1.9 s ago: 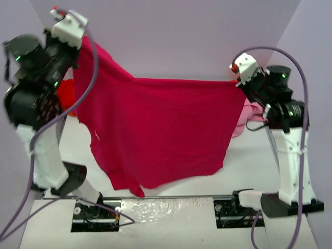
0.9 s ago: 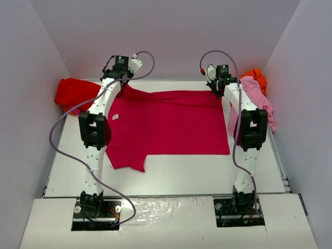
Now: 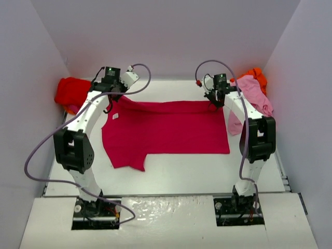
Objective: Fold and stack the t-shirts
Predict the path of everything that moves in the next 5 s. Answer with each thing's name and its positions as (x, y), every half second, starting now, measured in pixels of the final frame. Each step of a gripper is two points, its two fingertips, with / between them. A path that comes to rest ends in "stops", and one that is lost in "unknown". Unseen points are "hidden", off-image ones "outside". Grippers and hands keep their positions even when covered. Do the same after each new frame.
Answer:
left gripper: (118, 98)/(120, 97) (117, 121)/(127, 111) (123, 117)/(137, 102) (129, 113)/(141, 99) (131, 116)/(142, 103) (130, 115)/(141, 101) (129, 117)/(139, 103) (128, 119)/(136, 106) (131, 124)/(139, 112) (141, 140)/(151, 129) (137, 142)/(151, 130)
right gripper: (212, 103)/(214, 104) (207, 107)/(218, 117) (200, 99)/(214, 113) (194, 108)/(208, 121) (196, 110)/(210, 124) (196, 111)/(209, 124) (196, 112)/(209, 125) (196, 114)/(209, 127) (195, 117)/(209, 131) (195, 120)/(208, 134) (195, 117)/(209, 129)

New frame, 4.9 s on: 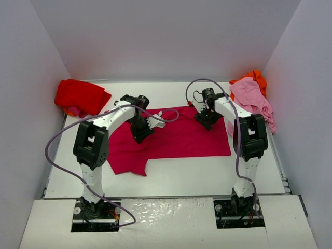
left gripper: (139, 144)/(154, 131) (131, 133)/(141, 124) (124, 123)/(129, 117) (113, 120)/(116, 116) (111, 109)/(118, 95) (109, 124)/(122, 109) (111, 154)/(127, 143) (116, 167)/(134, 158) (121, 166)/(137, 157) (122, 160)/(125, 158) (119, 145)/(124, 143)
right gripper: (195, 117)/(209, 130) (196, 114)/(210, 126) (197, 112)/(212, 121) (208, 112)/(222, 120) (208, 107)/(223, 117) (211, 97)/(226, 110) (212, 101)/(227, 117) (213, 106)/(227, 122) (213, 111)/(228, 126) (213, 114)/(227, 129) (213, 114)/(227, 129)

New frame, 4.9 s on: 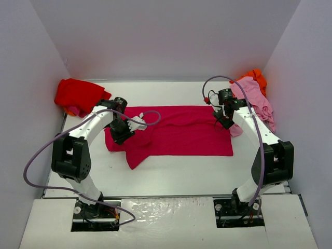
left gripper: (119, 144)/(122, 142) (119, 153)/(131, 146) (120, 162)/(138, 151) (124, 168)/(141, 156) (130, 164)/(145, 153) (135, 154)/(141, 151) (129, 147)/(143, 140) (121, 151)/(130, 148) (122, 157)/(128, 151) (126, 161)/(131, 153) (125, 159)/(129, 156)
right gripper: (213, 114)/(227, 129) (212, 115)/(226, 131) (211, 116)/(225, 132) (211, 117)/(225, 133) (211, 118)/(225, 134) (211, 120)/(225, 136) (211, 122)/(225, 138) (209, 123)/(222, 139) stops

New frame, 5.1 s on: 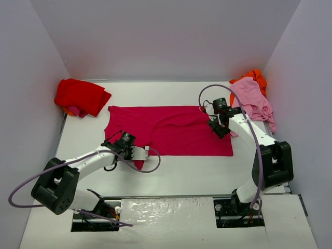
crimson t-shirt: (168, 132) (169, 131) (170, 131) (170, 131) (170, 131) (171, 131) (173, 129) stops
left gripper: (125, 159)/(128, 156) (127, 146)/(131, 143) (125, 139)/(139, 133) (117, 155)/(136, 149) (127, 164)/(143, 155) (134, 159)/(138, 156) (144, 138)/(148, 136) (143, 134)/(156, 130) (143, 129)/(150, 126) (143, 130)/(150, 126) (147, 134)/(153, 131)

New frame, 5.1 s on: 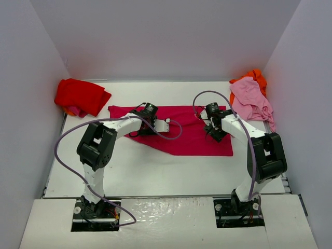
left gripper: (147, 135)/(154, 131) (147, 133)/(153, 130) (148, 131)/(153, 128) (147, 130)/(152, 127) (139, 129)/(143, 127) (131, 129)/(135, 127) (127, 132)/(131, 131) (124, 136)/(127, 135) (121, 139)/(124, 138) (117, 146)/(120, 145) (113, 152)/(116, 151)
right gripper: (204, 128)/(218, 143) (204, 129)/(218, 143) (203, 130)/(218, 144) (203, 132)/(219, 145) (206, 142)/(224, 154) (209, 151)/(229, 163) (207, 152)/(228, 162) (206, 152)/(227, 161) (206, 153)/(226, 161) (216, 156)/(229, 160) (226, 159)/(231, 159)

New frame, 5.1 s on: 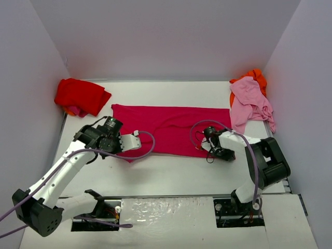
crimson t-shirt: (172, 131) (171, 128) (170, 124) stops
left gripper: (112, 154)/(116, 153) (112, 133)/(115, 132) (113, 112)/(115, 111) (114, 107)/(120, 103) (117, 106)/(128, 99) (119, 107)/(133, 97) (122, 112)/(136, 104) (131, 120)/(144, 114) (135, 124)/(147, 119) (134, 125)/(147, 121) (132, 126)/(147, 122)
right gripper: (228, 159)/(231, 159) (227, 143)/(230, 143) (225, 126)/(229, 126) (221, 118)/(227, 120) (214, 111)/(224, 116) (210, 107)/(223, 115) (210, 108)/(224, 117) (211, 111)/(224, 120) (212, 113)/(225, 122) stops

